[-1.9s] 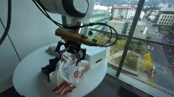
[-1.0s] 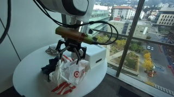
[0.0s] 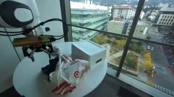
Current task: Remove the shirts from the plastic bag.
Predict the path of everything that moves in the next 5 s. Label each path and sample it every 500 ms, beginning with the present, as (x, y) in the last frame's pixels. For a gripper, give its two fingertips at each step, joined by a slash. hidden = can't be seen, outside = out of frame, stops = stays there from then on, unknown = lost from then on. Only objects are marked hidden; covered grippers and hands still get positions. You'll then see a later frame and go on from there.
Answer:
dark blue shirt: (52, 68) (52, 68) (52, 68) (52, 68) (52, 69) (52, 69) (51, 67) (49, 60) (48, 53) (46, 48) (41, 46)
white and red plastic bag: (69, 75) (69, 75) (69, 75) (69, 75) (69, 75) (69, 75) (68, 74) (66, 68) (64, 66) stops
gripper: (50, 58)/(35, 61) (43, 63)/(28, 66) (47, 67)/(34, 70) (58, 63)/(48, 66) (60, 64)/(52, 65) (59, 65)/(56, 65) (55, 60)/(55, 60) (51, 46)/(51, 46) (47, 34)/(46, 34) (48, 30)/(47, 31) (37, 22)/(36, 22)

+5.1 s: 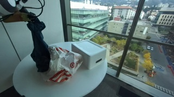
dark blue shirt: (39, 46) (31, 49) (28, 45) (26, 44) (28, 51) (29, 56) (30, 58) stops
white and red plastic bag: (63, 65) (62, 65) (61, 65) (61, 65) (61, 65) (61, 66) (61, 66) (62, 67) stops
gripper: (34, 23)/(33, 23) (22, 25)/(21, 25) (19, 20)/(17, 20) (21, 23)/(20, 24) (30, 44)/(29, 44) (38, 50)/(34, 51) (50, 47)/(42, 50) (58, 55)/(49, 57) (55, 51)/(46, 53) (44, 56)/(32, 58) (49, 63)/(38, 65)

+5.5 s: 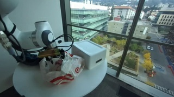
pale peach shirt: (59, 66) (61, 67) (61, 68) (61, 69) (61, 67) (60, 58) (61, 48) (70, 33) (81, 37) (86, 45) (87, 46)
gripper: (63, 62)/(53, 64) (69, 64)/(60, 66) (71, 71)/(63, 71) (70, 72)/(66, 72) (69, 72)/(68, 72) (65, 60)/(63, 59) (63, 38)/(61, 38) (70, 25)/(69, 26) (82, 31)/(81, 31) (85, 31)/(81, 33) (77, 30)/(69, 33)

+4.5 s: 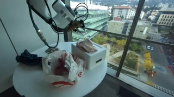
gripper: (84, 30)/(80, 32) (76, 31)/(68, 34) (67, 53)/(55, 54) (55, 68)/(41, 68) (57, 70)/(44, 70) (64, 64)/(54, 66) (65, 61)/(55, 64) (70, 63)/(61, 66) (68, 65)/(64, 67) (68, 63)/(67, 63) (64, 58)/(63, 58)

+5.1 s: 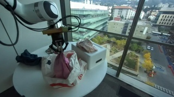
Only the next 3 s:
magenta pink shirt: (62, 66) (66, 48) (73, 34) (79, 33) (86, 37) (88, 39) (88, 41)
gripper: (63, 57)/(62, 57) (67, 35)/(67, 36) (73, 19)/(73, 19) (80, 19)/(79, 20) (88, 24)/(86, 27) (81, 17)/(74, 22) (66, 21)/(56, 26)

